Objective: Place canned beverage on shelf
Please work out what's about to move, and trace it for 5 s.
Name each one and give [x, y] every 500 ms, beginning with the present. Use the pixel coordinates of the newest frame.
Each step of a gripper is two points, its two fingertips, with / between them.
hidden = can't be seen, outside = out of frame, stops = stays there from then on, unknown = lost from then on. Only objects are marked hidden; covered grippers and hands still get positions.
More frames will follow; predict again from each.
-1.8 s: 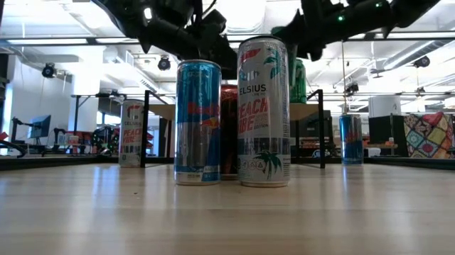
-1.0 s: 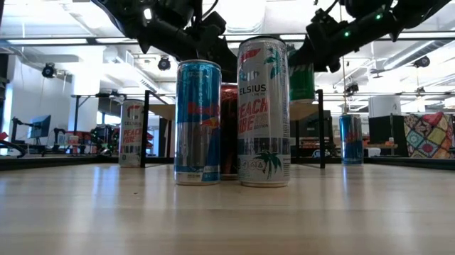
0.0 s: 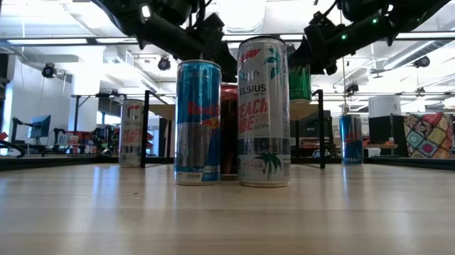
robot's left gripper: [237, 80]/[245, 75] [230, 77]/[238, 72] [223, 90]/[231, 87] [218, 95]/[227, 92] [218, 95]/[227, 93] [218, 95]/[227, 93] [218, 95]/[228, 92] [218, 95]/[227, 93] [216, 97]/[226, 95] [220, 92]/[230, 89] [221, 90]/[230, 88]
robot's right gripper: [283, 65]/[292, 73] [293, 51]/[301, 60] [312, 67]/[321, 74] [305, 70]/[309, 82] [299, 88]/[301, 95] [297, 84]/[297, 84] [299, 87]/[299, 87] [300, 89]/[300, 89] [316, 79]/[317, 80] [339, 85]/[349, 84] [339, 110]/[356, 110]

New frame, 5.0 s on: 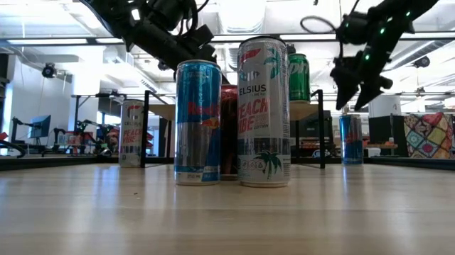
blue Red Bull can: [351, 140] [351, 140] [351, 140] [352, 137] [353, 118] [361, 102] [358, 92] [344, 87] [306, 53] [273, 49] hidden
robot's left gripper: [221, 90]/[230, 88] [222, 88]/[231, 87] [222, 89]/[231, 87] [219, 93]/[228, 92] [218, 95]/[227, 93] [218, 95]/[227, 94] [220, 90]/[228, 90] [220, 90]/[228, 90] [219, 91]/[227, 91] [216, 94]/[224, 94] [212, 95]/[221, 98]
robot's right gripper: [339, 110]/[356, 110] [339, 114]/[357, 114] [339, 126]/[355, 124] [343, 122]/[354, 121] [341, 103]/[353, 104] [351, 81]/[362, 82] [353, 76]/[362, 80] [334, 70]/[341, 75] [298, 28]/[303, 39] [261, 25]/[268, 30] [258, 55]/[264, 57]

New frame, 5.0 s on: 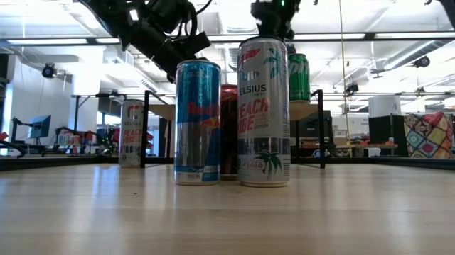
robot's left gripper: [212, 95]/[221, 98] [212, 95]/[221, 97] [212, 96]/[221, 98] [212, 96]/[221, 98] [210, 83]/[220, 83] [191, 47]/[194, 41] [184, 39]/[186, 31] [200, 46]/[205, 44] [208, 45]/[216, 40] [209, 43]/[218, 33] [216, 49]/[224, 34]
robot's right gripper: [258, 55]/[264, 57] [254, 68]/[260, 70] [254, 75]/[260, 77] [255, 75]/[261, 77] [257, 70]/[266, 72] [271, 21]/[280, 29] outside/[299, 12] [334, 12]/[337, 38] outside outside outside

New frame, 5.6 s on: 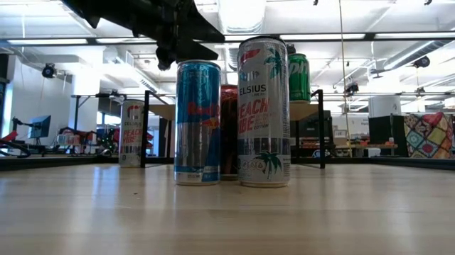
blue Red Bull can: hidden hidden hidden hidden hidden hidden [352, 25] [331, 21] [316, 17] [314, 17] [312, 16]
robot's left gripper: [217, 56]/[223, 41] [216, 57]/[222, 42] [216, 60]/[223, 46] [217, 62]/[224, 49] [218, 62]/[224, 49] [253, 56]/[257, 39] [308, 63]/[315, 44] [323, 36]/[328, 16] [325, 31]/[330, 10] [325, 31]/[329, 13] [319, 36]/[327, 21]

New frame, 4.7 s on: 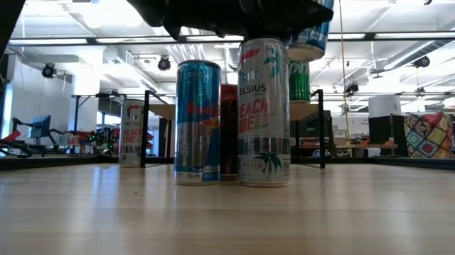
blue Red Bull can: [313, 17] [311, 16] [307, 11] [303, 6] [303, 4] [303, 2] [288, 6] [269, 25] hidden hidden hidden
robot's left gripper: [323, 32]/[329, 15] [320, 28]/[329, 13] [314, 12]/outside [312, 12]/outside [312, 11]/outside [303, 23]/outside [244, 29]/[253, 11] [227, 25]/[235, 7] [229, 28]/[238, 11] stops
robot's right gripper: outside outside outside outside outside outside outside [256, 11]/[264, 19] [245, 41]/[254, 46] [246, 57]/[256, 61] [247, 60]/[258, 64]

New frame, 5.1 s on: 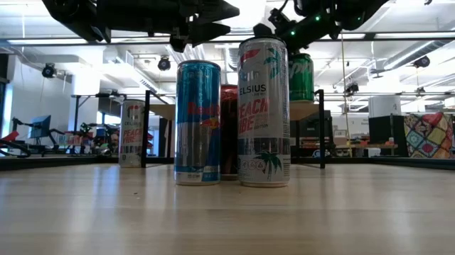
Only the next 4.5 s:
robot's left gripper: [229, 27]/[238, 12] [229, 27]/[238, 12] [237, 67]/[249, 61] [247, 90]/[254, 87] [252, 95]/[253, 95] [253, 91]/[253, 91] [259, 92]/[259, 92] [229, 69]/[229, 68] [201, 71]/[204, 68] [188, 31]/[187, 10]
robot's right gripper: [247, 60]/[258, 64] [251, 48]/[263, 53] [276, 9]/[282, 19] [310, 33]/[311, 38] [310, 48]/[310, 48] [307, 66]/[307, 66] [306, 69]/[306, 69] [315, 69]/[315, 69] [309, 55]/[309, 55] [317, 60]/[317, 60]

